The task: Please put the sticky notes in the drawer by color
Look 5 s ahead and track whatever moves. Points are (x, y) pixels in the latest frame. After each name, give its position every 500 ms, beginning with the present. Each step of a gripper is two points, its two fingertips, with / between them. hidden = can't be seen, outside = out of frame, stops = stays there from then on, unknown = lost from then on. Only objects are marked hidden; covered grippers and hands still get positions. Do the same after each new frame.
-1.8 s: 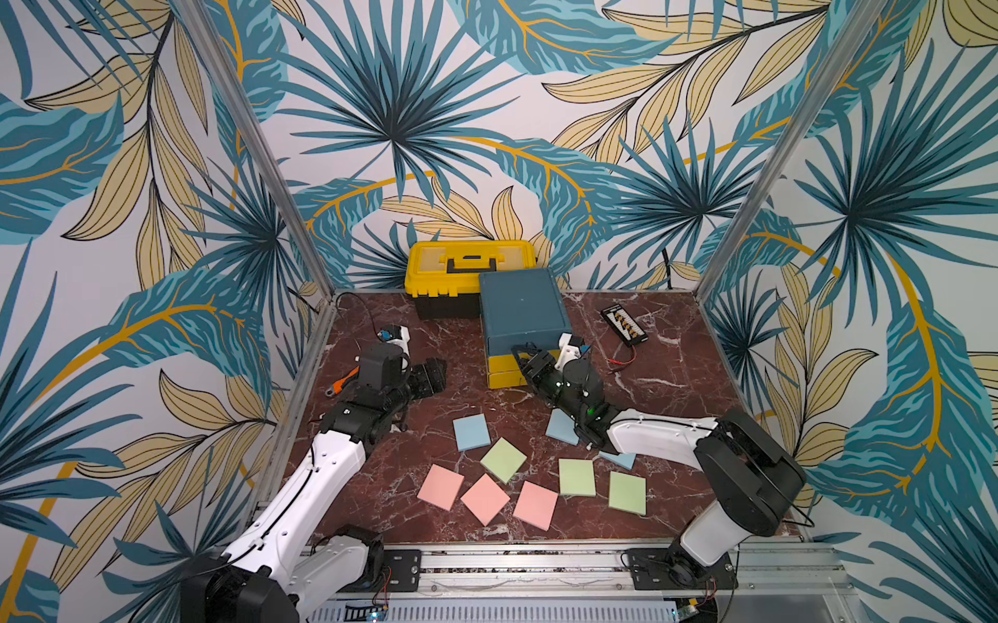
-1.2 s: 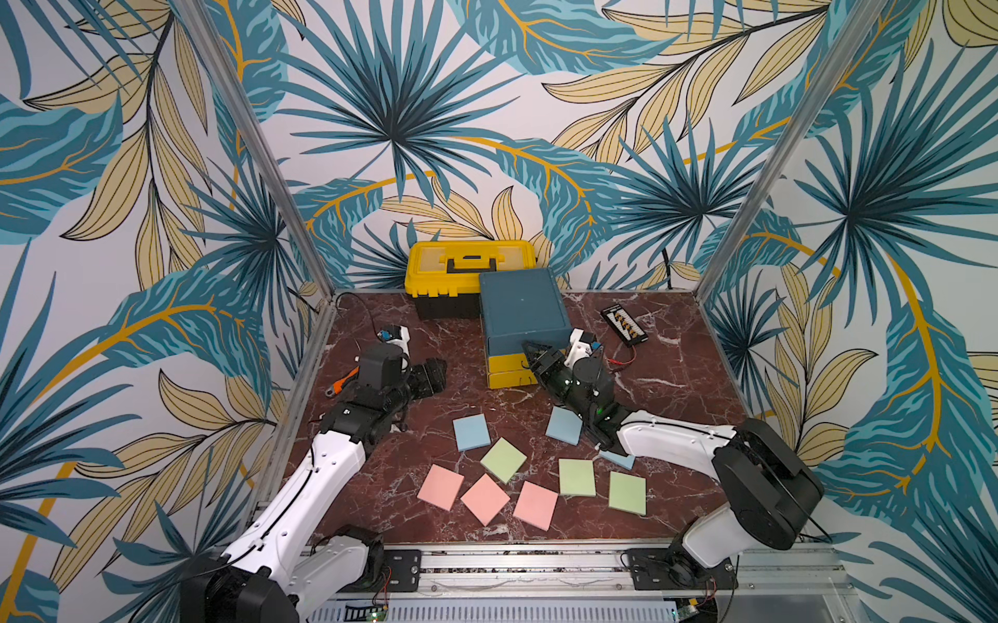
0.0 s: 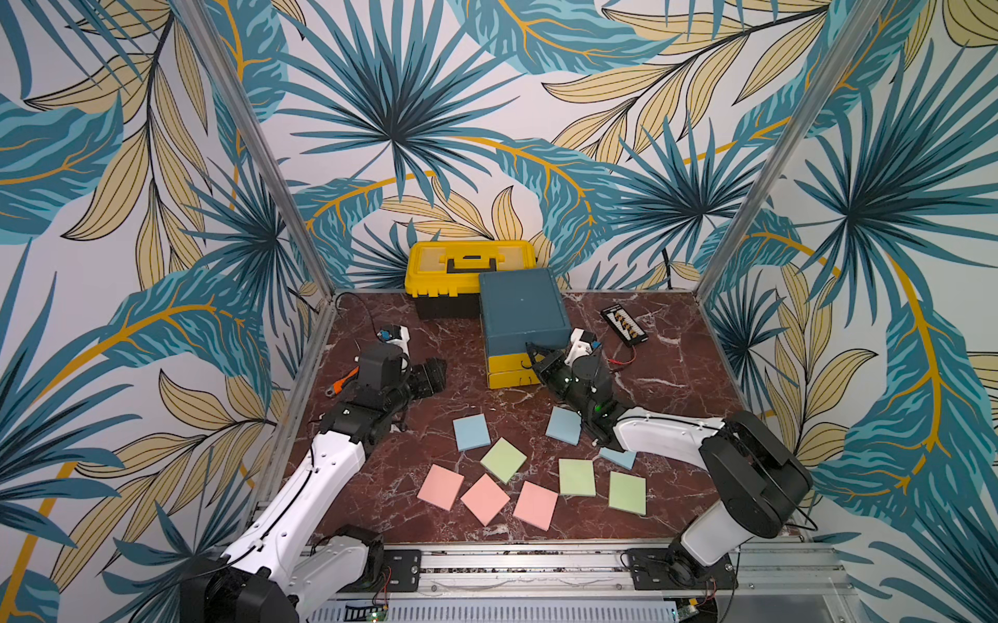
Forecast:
teal drawer: (526, 332) (527, 334) (525, 341) (524, 351) (525, 361) stops
robot's right gripper: (529, 346)/(530, 348) (528, 348)/(529, 349) (528, 360)/(528, 361) (525, 371)/(526, 372) (528, 385)/(528, 386) (524, 389)/(525, 390) (523, 394)/(524, 395) (522, 398)/(526, 404) (531, 399)/(543, 411) (605, 414)/(629, 428) (614, 423)/(658, 441)

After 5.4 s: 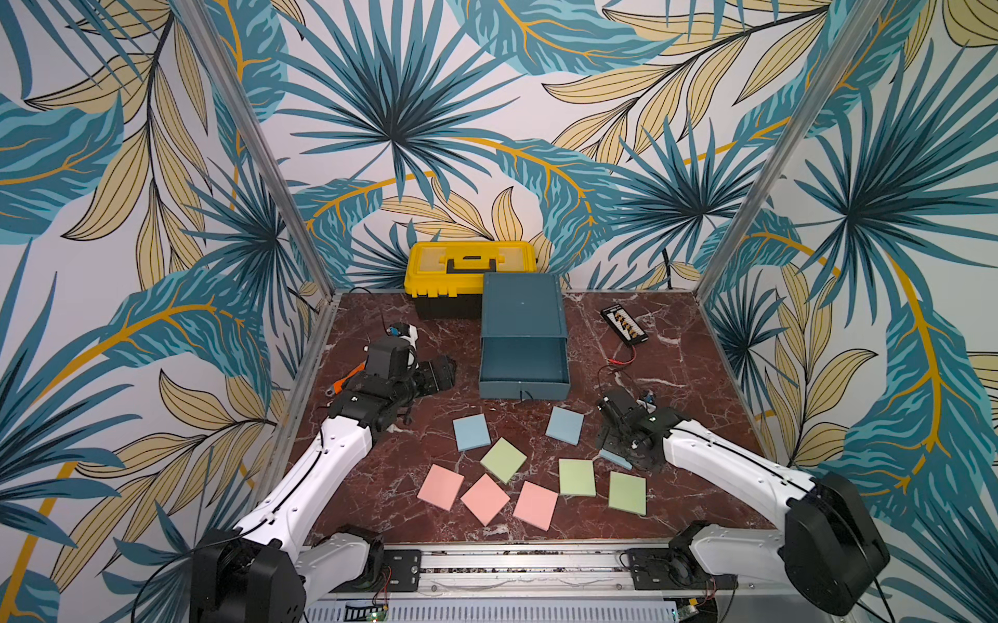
blue sticky note pad: (619, 447) (619, 447) (619, 447) (619, 439) (620, 416) (621, 393) (608, 372) (566, 357) (529, 345) (522, 353) (519, 368)
robot's right gripper: (605, 439)/(646, 456) (597, 439)/(636, 455) (600, 440)/(637, 457) (600, 440)/(637, 456) (603, 443)/(630, 455) (614, 398)/(642, 410) (587, 349)/(616, 357) (537, 339)/(566, 342) (514, 347)/(543, 348) (507, 353)/(538, 353) (506, 348)/(542, 348)

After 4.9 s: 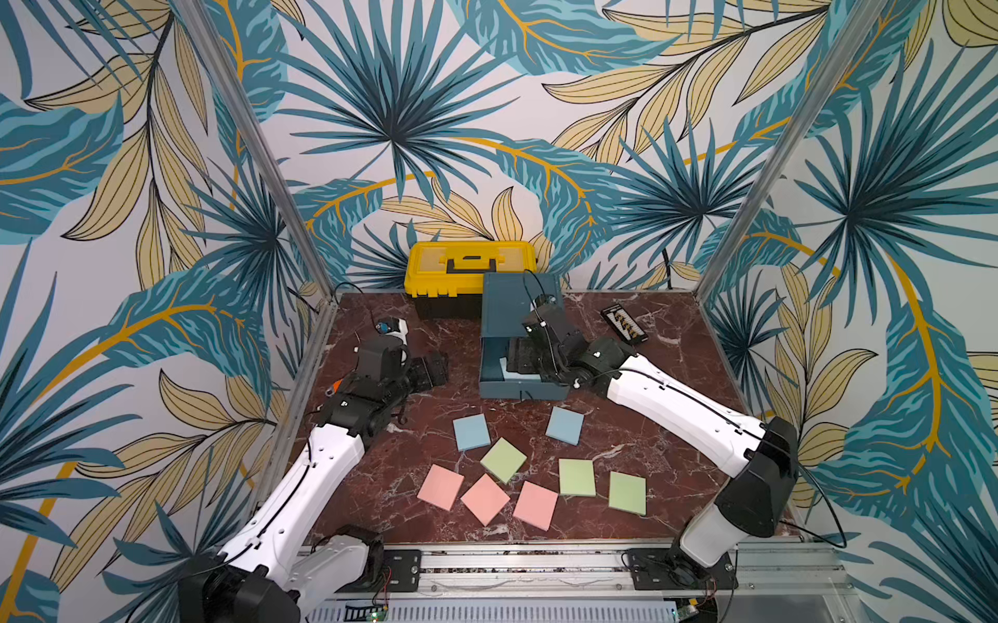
robot's right gripper: (506, 351)/(542, 351) (541, 328)/(583, 329) (608, 375)/(655, 381) (602, 431)/(646, 441) (574, 439)/(614, 447) (555, 442)/(594, 446) (544, 435)/(582, 438) (541, 428)/(579, 433) (544, 432)/(582, 437) (551, 435)/(589, 441) (558, 438)/(597, 446)

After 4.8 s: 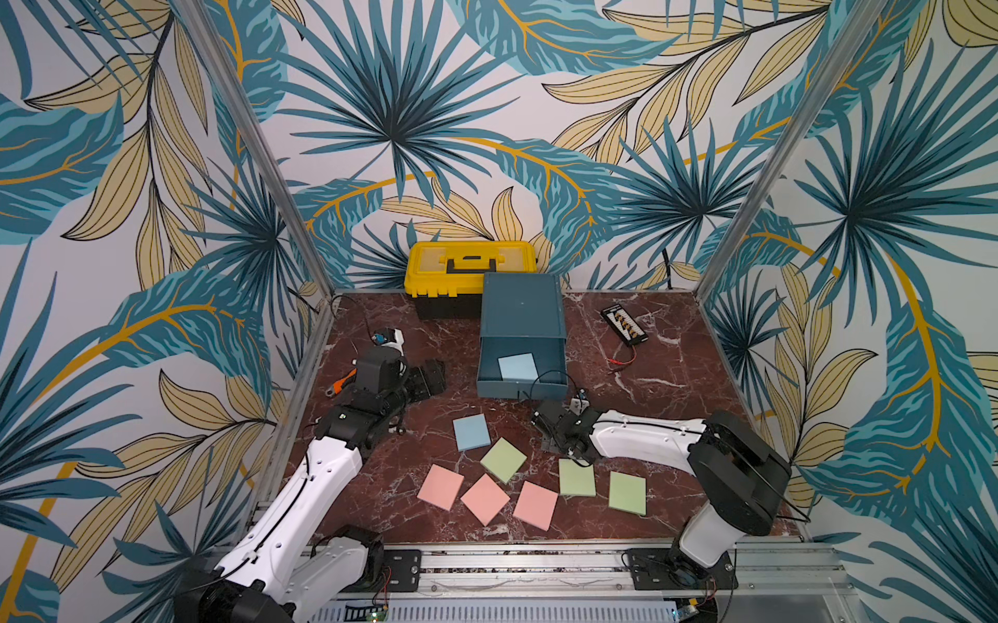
blue sticky note pad: hidden hidden (574, 424) (574, 424) (574, 424) (575, 424) (576, 423) (578, 423) (579, 426) (586, 429) (603, 396)
robot's right gripper: (554, 437)/(592, 444) (564, 441)/(605, 447) (556, 440)/(595, 432) (558, 435)/(595, 428) (557, 432)/(593, 426) (555, 426)/(589, 420) (562, 422)/(589, 421) (561, 428)/(595, 427) (563, 424)/(588, 424) (571, 430)/(598, 429) (589, 395)/(618, 395)

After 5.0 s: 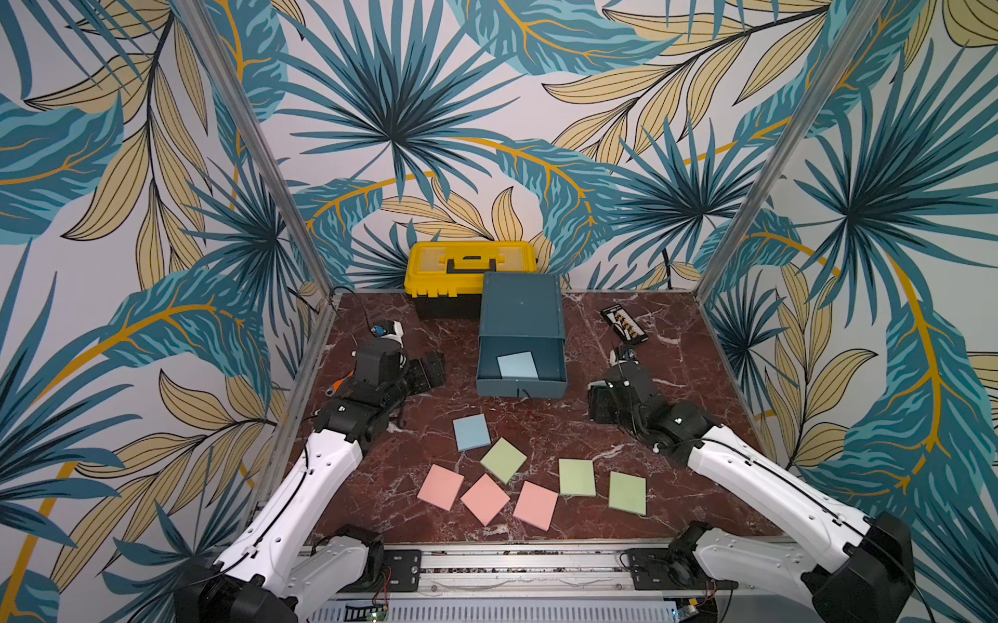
blue sticky note pad: (603, 396) (566, 344) (522, 344) (516, 351) (518, 357) (524, 356) (530, 359) stops
robot's left gripper: (404, 367)/(443, 357) (405, 371)/(443, 360) (404, 373)/(443, 362) (404, 376)/(443, 365) (404, 377)/(443, 366) (404, 377)/(443, 366) (404, 377)/(443, 367) (406, 387)/(445, 376) (417, 420)/(453, 406) (446, 440)/(481, 430) (449, 442)/(485, 434)
robot's right gripper: (589, 395)/(618, 395) (553, 345)/(580, 344) (509, 345)/(536, 341) (499, 352)/(527, 348) (504, 358)/(534, 354) (510, 353)/(542, 349) (509, 347)/(547, 343) (540, 328)/(583, 325) (568, 364)/(615, 360) (562, 367)/(608, 364) (565, 371)/(610, 369)

